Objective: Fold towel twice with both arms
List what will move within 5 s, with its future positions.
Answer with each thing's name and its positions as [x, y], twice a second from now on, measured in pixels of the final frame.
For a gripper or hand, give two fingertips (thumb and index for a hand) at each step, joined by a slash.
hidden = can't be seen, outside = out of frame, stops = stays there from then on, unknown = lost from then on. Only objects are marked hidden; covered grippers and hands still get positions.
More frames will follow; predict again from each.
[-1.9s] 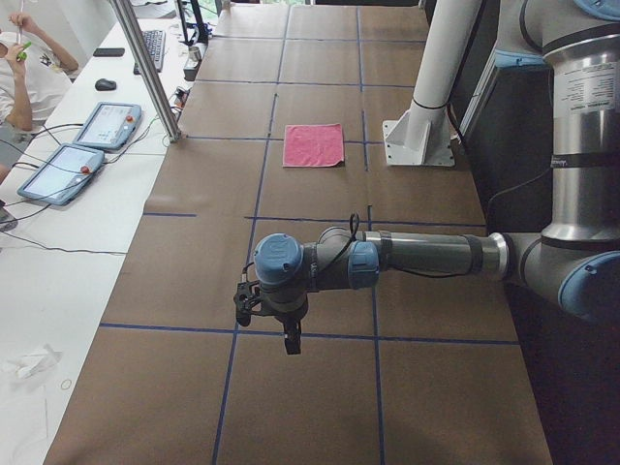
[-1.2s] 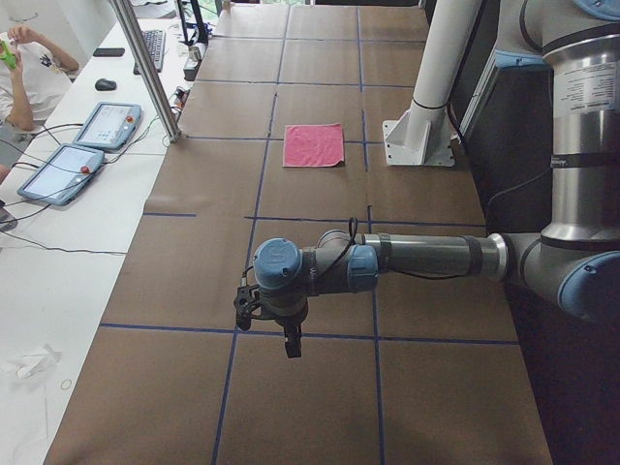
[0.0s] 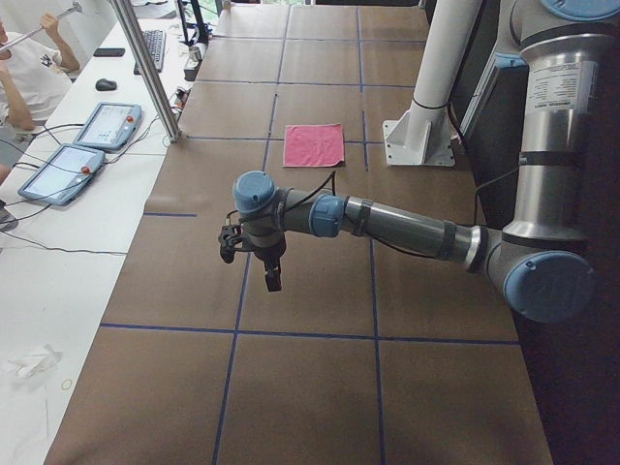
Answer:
reacher tool with green handle: [35, 32] [29, 40] [24, 48] [19, 56] [20, 47] [22, 38] [22, 45] [20, 58] [18, 55] [17, 52] [19, 46]
hand on the left: [5, 50]/[10, 52] [9, 51]/[15, 53] [14, 52]/[20, 54] [18, 53]/[25, 54] [12, 54]/[18, 54] [6, 55]/[10, 54] [11, 56]/[16, 56] [19, 56]/[26, 57] [16, 55]/[22, 55] [12, 54]/[18, 54] [9, 55]/[14, 54]
hand on the right: [46, 26]/[42, 22] [35, 28]/[30, 25] [24, 30]/[19, 28] [13, 32]/[7, 31] [21, 28]/[16, 26] [30, 24]/[25, 21] [25, 27]/[20, 24] [14, 32]/[8, 31] [17, 31]/[11, 29] [19, 30]/[14, 27] [23, 28]/[18, 25]
robot's left gripper: [278, 288]/[277, 258] [292, 205]/[288, 183] [315, 164]/[308, 146] [329, 163]/[321, 146] [337, 166]/[331, 154] [338, 167]/[333, 158] [338, 166]/[335, 159] [339, 166]/[335, 159] [337, 163]/[337, 163] stops
robot's right gripper: outside outside [297, 11]/[297, 5] [293, 33]/[296, 28] [294, 49]/[298, 43] [295, 51]/[299, 46] [295, 51]/[299, 45] [296, 50]/[300, 45] [296, 50]/[300, 45] [299, 65]/[304, 60] [316, 100]/[321, 94]

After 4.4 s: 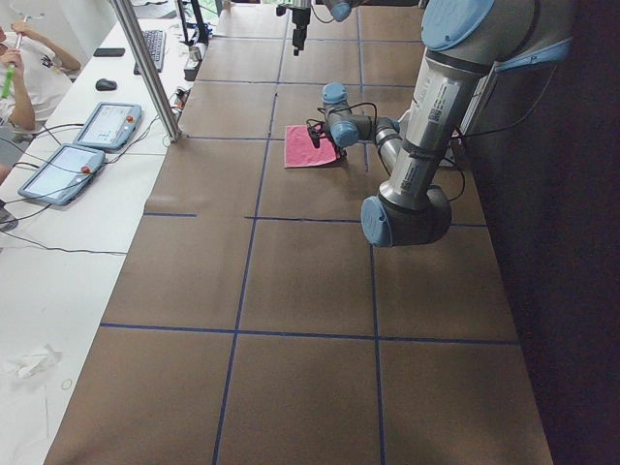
pink and grey towel: [313, 145] [313, 145] [313, 145] [313, 145] [313, 145] [313, 144] [311, 144] [308, 144] [305, 143] [300, 143] [297, 144]
reacher tool with green handle: [16, 53] [19, 47] [21, 41] [23, 34] [21, 42] [19, 50] [18, 51] [18, 52] [18, 52] [21, 45] [23, 40]
hand on the right: [18, 30]/[13, 27] [23, 28]/[17, 25] [27, 26]/[22, 23] [31, 24]/[26, 21] [27, 27]/[22, 24] [24, 30]/[18, 26] [22, 30]/[16, 26] [21, 30]/[15, 26] [22, 29]/[17, 25] [31, 26]/[26, 22] [34, 25]/[30, 21]
robot's left gripper: [339, 159]/[339, 159] [338, 158]/[338, 158] [338, 160]/[338, 160] [338, 160]/[338, 160] [338, 160]/[338, 160] [338, 161]/[337, 161] [338, 160]/[338, 160] [334, 157]/[333, 156] [324, 156]/[324, 155] [309, 157]/[309, 157] [296, 161]/[295, 160]
robot's right gripper: [298, 59]/[303, 54] [311, 94]/[317, 88] [328, 119]/[333, 110] [333, 131]/[337, 122] [335, 132]/[338, 124] [337, 130]/[339, 125] [339, 128]/[339, 128] [331, 123]/[331, 123] [317, 119]/[317, 118] [304, 117]/[304, 117] [290, 121]/[290, 121]

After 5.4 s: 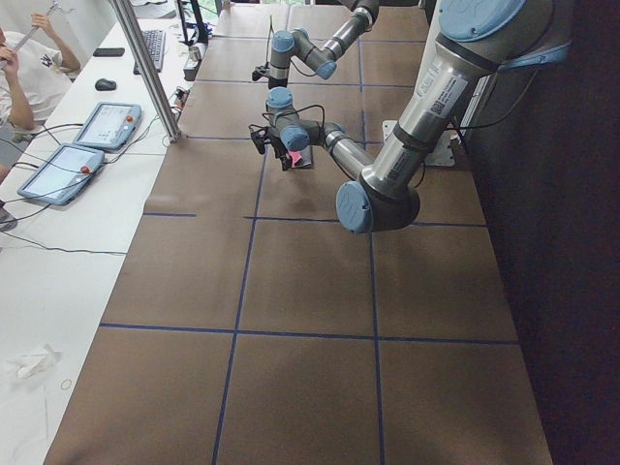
reacher tool with green handle: [25, 37] [27, 34] [28, 34] [24, 42] [21, 49] [21, 53] [24, 55] [25, 54] [21, 43] [21, 43] [24, 51]
hand on the right: [37, 25]/[32, 21] [40, 25]/[35, 21] [40, 26]/[35, 22] [36, 28]/[30, 24] [31, 29]/[25, 25] [29, 30]/[23, 27] [28, 31]/[23, 27] [29, 30]/[23, 27] [31, 27]/[25, 25] [30, 28]/[24, 24] [26, 30]/[20, 26]
robot's left gripper: [285, 169]/[280, 160] [298, 159]/[287, 143] [318, 160]/[307, 147] [319, 164]/[311, 154] [313, 167]/[306, 159] [313, 170]/[306, 163] [314, 169]/[308, 161] [311, 164]/[311, 163] [307, 154]/[307, 153] [303, 137]/[303, 137] [302, 124]/[302, 124]
robot's right gripper: [274, 121]/[278, 116] [264, 107]/[273, 98] [266, 88]/[273, 77] [270, 75]/[276, 65] [273, 71]/[279, 61] [273, 69]/[279, 60] [272, 68]/[278, 58] [272, 67]/[279, 58] [277, 63]/[282, 54] [281, 57]/[286, 48] [283, 49]/[288, 42]

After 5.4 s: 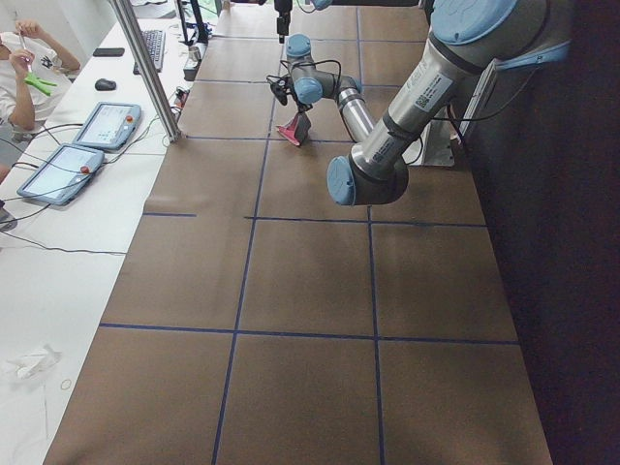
reacher tool with green handle: [26, 58] [25, 41] [27, 35] [31, 35] [28, 40] [25, 46] [23, 49] [23, 43] [23, 37] [26, 35] [31, 36]
hand on the left: [24, 55]/[32, 56] [12, 53]/[18, 53] [10, 53]/[16, 52] [13, 53]/[19, 54] [15, 54]/[21, 55] [16, 54]/[23, 55] [17, 54]/[23, 55] [13, 52]/[20, 53] [10, 51]/[17, 51] [7, 50]/[14, 50] [5, 50]/[11, 50]
hand on the right: [22, 32]/[16, 28] [34, 27]/[29, 24] [41, 25]/[36, 22] [45, 25]/[40, 21] [41, 28]/[36, 24] [36, 31]/[32, 27] [33, 32]/[28, 28] [35, 29]/[30, 25] [36, 26]/[31, 23] [40, 27]/[35, 23] [46, 31]/[41, 27]
robot's left gripper: [301, 112]/[301, 112] [294, 101]/[294, 101] [290, 104]/[290, 104] [284, 107]/[284, 107] [286, 110]/[285, 108] [290, 110]/[279, 96] [284, 118]/[273, 102] [281, 154]/[274, 134] [273, 216]/[271, 191] [265, 295]/[268, 263] [276, 346]/[279, 310]
robot's right gripper: [284, 46]/[288, 38] [285, 45]/[289, 38] [285, 45]/[289, 38] [287, 45]/[291, 37] [288, 45]/[291, 37] [288, 45]/[291, 37] [289, 40]/[292, 32] [296, 18]/[295, 10] outside outside outside

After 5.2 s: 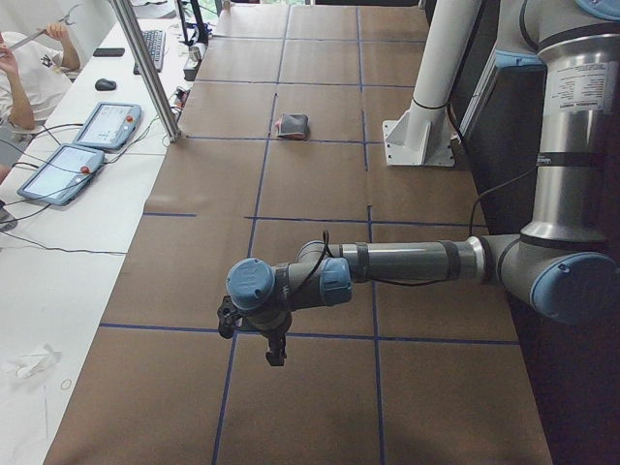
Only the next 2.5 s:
reacher tool with green handle: [34, 37] [28, 46] [25, 50] [27, 42] [29, 47] [31, 52]
hand on the left: [4, 50]/[10, 50] [12, 51]/[19, 52] [15, 51]/[22, 53] [4, 50]/[10, 51] [14, 53]/[21, 54] [25, 56]/[33, 56]
hand on the right: [48, 33]/[44, 29] [34, 31]/[29, 27] [29, 31]/[23, 28] [43, 38]/[37, 34] [39, 37]/[35, 33] [35, 37]/[31, 32]

